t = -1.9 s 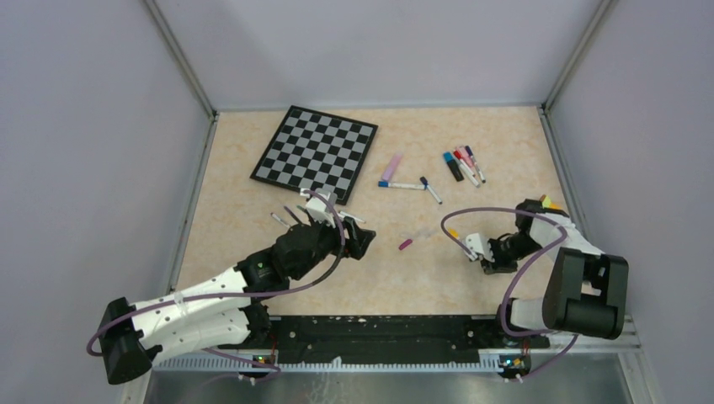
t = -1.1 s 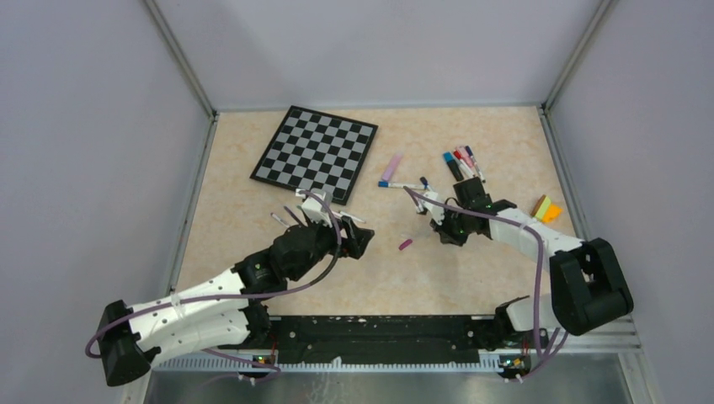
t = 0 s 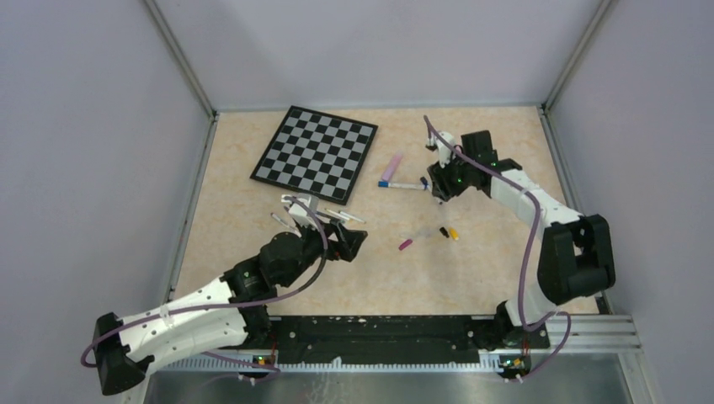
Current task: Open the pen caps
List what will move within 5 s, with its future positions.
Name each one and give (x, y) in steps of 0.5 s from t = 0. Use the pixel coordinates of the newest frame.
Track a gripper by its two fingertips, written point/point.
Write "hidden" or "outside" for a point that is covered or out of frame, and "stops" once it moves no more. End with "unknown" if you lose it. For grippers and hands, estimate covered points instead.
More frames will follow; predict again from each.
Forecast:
thin white pen: (434, 194) (434, 194) (437, 193) (446, 190) (436, 210) (431, 220) (429, 225) stops
small dark blue pen cap: (424, 181) (424, 181) (427, 180) (436, 177) (425, 196) (420, 206) (419, 212) stops
robot's left gripper: (338, 225)/(365, 231) (335, 226)/(362, 231) (335, 226)/(362, 232) (349, 227)/(372, 235) (373, 221)/(390, 227) (396, 199)/(414, 192) (412, 208)/(425, 203) (422, 211)/(422, 211) (425, 213)/(426, 212) (421, 213)/(432, 209) (422, 210)/(424, 209)
robot's right gripper: (433, 194)/(443, 185) (431, 195)/(437, 191) (436, 193)/(438, 192) (445, 192)/(446, 191) (436, 209)/(437, 209) (430, 222)/(431, 221) (428, 225)/(428, 225) (427, 226)/(427, 225) (423, 230)/(427, 219) (422, 229)/(422, 228) (422, 229)/(422, 229)

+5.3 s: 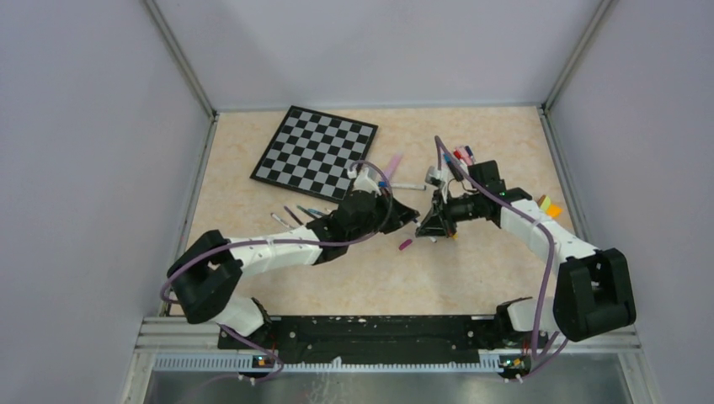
thin white pen: (426, 231) (420, 240) (403, 216) (372, 201) (368, 212) (367, 218) (367, 218) hidden (367, 218) hidden hidden
small dark blue pen cap: (415, 215) (355, 189) (328, 212) (313, 232) (312, 233) (316, 235) (339, 243) (395, 250) (445, 243) (469, 235) (470, 234)
robot's left gripper: (415, 211)/(415, 211) (353, 184)/(353, 184) (329, 208)/(329, 207) (311, 229)/(312, 229) (310, 231)/(310, 231) (314, 233)/(314, 233) (339, 239)/(339, 239) (387, 253)/(387, 253) (458, 237)/(458, 237) (470, 231)/(472, 231) (465, 225)/(472, 226)
robot's right gripper: (417, 232)/(418, 231) (410, 243)/(410, 242) (398, 220)/(398, 219) (365, 206)/(366, 205) (363, 215)/(365, 212) (362, 217)/(366, 213) (372, 219)/(375, 212) (433, 216)/(441, 206) (487, 193)/(503, 189) stops

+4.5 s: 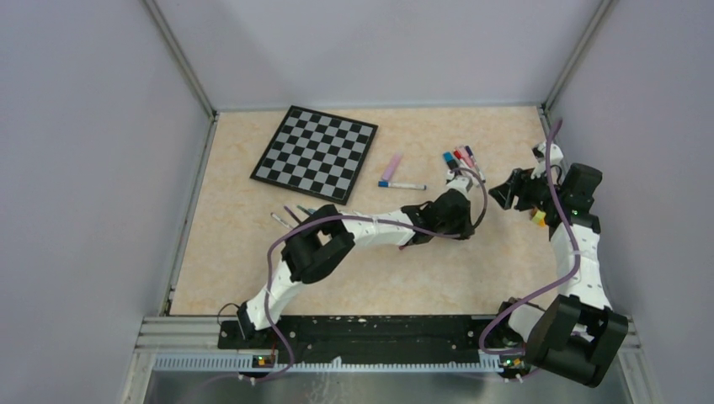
thick white marker: (405, 186) (405, 186) (405, 186) (405, 186) (405, 186) (405, 186) (405, 186) (405, 190) (405, 196) (407, 206) (409, 217)
blue marker cap: (383, 184) (383, 184) (383, 184) hidden hidden (383, 184) (383, 184) (383, 187) (383, 191) (389, 192) (397, 192)
robot's left gripper: (470, 230)/(472, 230) (465, 225)/(471, 226) (461, 222)/(467, 224) (416, 201)/(435, 208) (353, 216)/(381, 227) (323, 238)/(350, 241) (320, 242)/(348, 245) (320, 242)/(348, 244) (332, 244)/(355, 244) (349, 228)/(365, 228) (381, 223)/(397, 225)
robot's right gripper: (491, 190)/(507, 187) (491, 190)/(507, 187) (491, 191)/(507, 188) (482, 201)/(496, 196) (459, 227)/(464, 209) (423, 202)/(418, 182) (403, 198)/(400, 184) (401, 192)/(401, 190) (401, 197)/(401, 196) (399, 225)/(399, 224) (406, 214)/(406, 214)

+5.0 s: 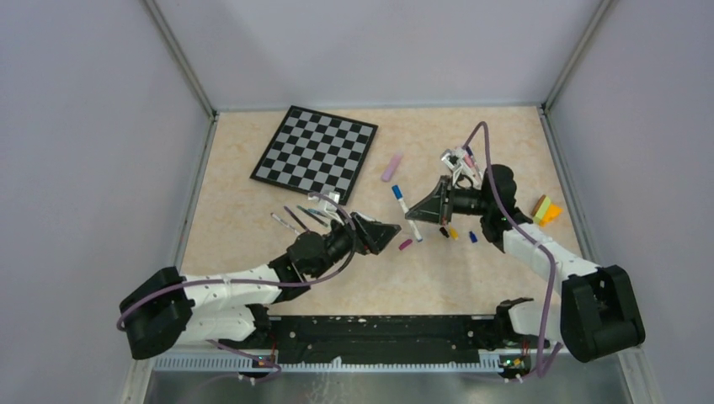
thick white marker: (409, 218) (409, 211) (412, 208) (391, 219) (388, 240) (396, 257) (399, 261) (399, 264) (400, 255) (399, 237) (398, 218)
blue marker cap: (397, 192) (400, 183) (406, 179) (394, 190) (402, 214) (417, 234) (422, 239) (422, 244) (432, 245) (433, 234) (428, 221)
robot's left gripper: (383, 223)/(399, 225) (408, 215)/(421, 217) (419, 219)/(419, 219) (402, 226)/(402, 227) (388, 253)/(388, 254) (396, 270)/(396, 270) (398, 271)/(398, 272) (396, 267)/(397, 274) (373, 248)/(383, 265) (362, 232)/(369, 231) (384, 220)/(390, 216)
robot's right gripper: (406, 213)/(406, 212) (406, 205)/(407, 205) (407, 203)/(408, 203) (425, 207)/(428, 198) (434, 228)/(427, 198) (426, 249)/(413, 226) (419, 248)/(415, 241) (419, 249)/(416, 245) (429, 252)/(428, 247) (424, 234)/(424, 231) (420, 225)/(420, 223)

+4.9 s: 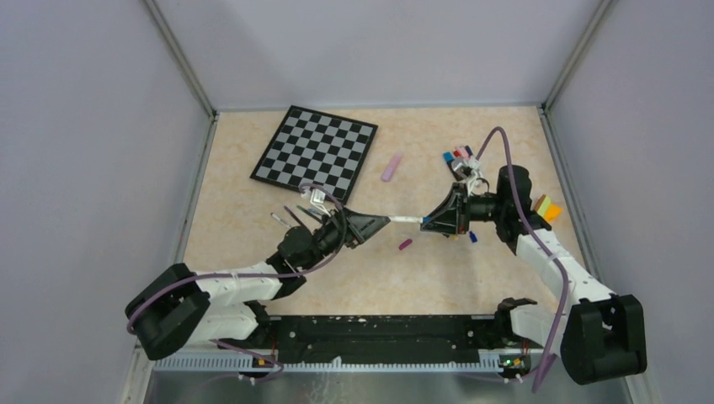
thick white marker: (398, 219) (398, 217) (395, 219) (376, 214) (352, 197) (370, 209) (380, 216) (383, 218) (383, 218) (365, 199) (353, 190)
blue marker cap: (428, 221) (428, 221) (424, 223) (404, 213) (378, 192) (394, 213) (403, 224) (406, 227) (406, 227) (412, 247) (432, 240)
robot's left gripper: (381, 222)/(388, 217) (394, 214)/(396, 211) (393, 211)/(393, 210) (378, 218)/(378, 217) (336, 193)/(335, 192) (364, 203)/(366, 203) (377, 211)/(379, 212) (379, 210)/(381, 211) (379, 210)/(381, 211) (372, 209)/(374, 210) (340, 182)/(342, 182)
robot's right gripper: (420, 225)/(420, 223) (419, 224)/(419, 221) (418, 227)/(418, 224) (414, 233)/(414, 229) (421, 242)/(424, 225) (414, 239)/(409, 208) (404, 239)/(401, 220) (401, 236)/(400, 227) (400, 237)/(399, 231) (401, 242)/(401, 239) (429, 240)/(430, 238)

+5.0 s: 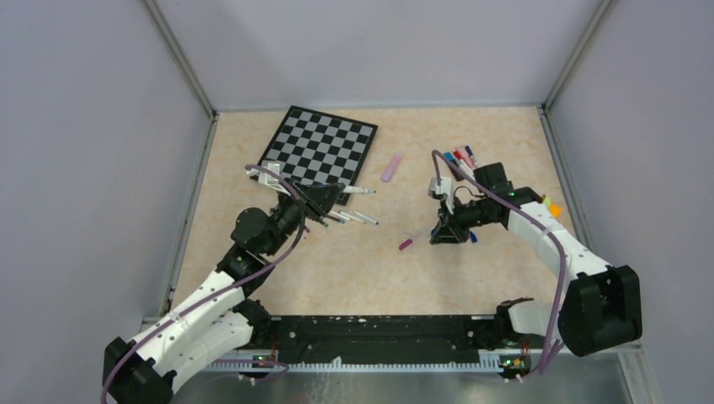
thick white marker: (353, 190) (355, 213) (354, 220) (353, 223) (358, 224) (367, 222) (376, 219) stops
blue marker cap: (434, 239) (477, 236) (484, 239) stops
robot's left gripper: (340, 183)/(342, 183) (343, 207)/(345, 208) (342, 214)/(344, 215) (342, 215)/(344, 215) (353, 220)/(355, 220) (376, 194)/(379, 193) (375, 206)/(377, 204) (376, 208)/(379, 206) (372, 212)/(377, 209) (361, 204)/(367, 201) (327, 207)/(349, 209)
robot's right gripper: (431, 239)/(432, 236) (483, 231)/(484, 229) (483, 241)/(487, 239) (481, 239)/(488, 234) (476, 218)/(487, 209) (468, 221)/(480, 212) (469, 221)/(481, 211) (469, 220)/(481, 211) (470, 219)/(482, 210) (468, 221)/(480, 210) (473, 190)/(485, 180)

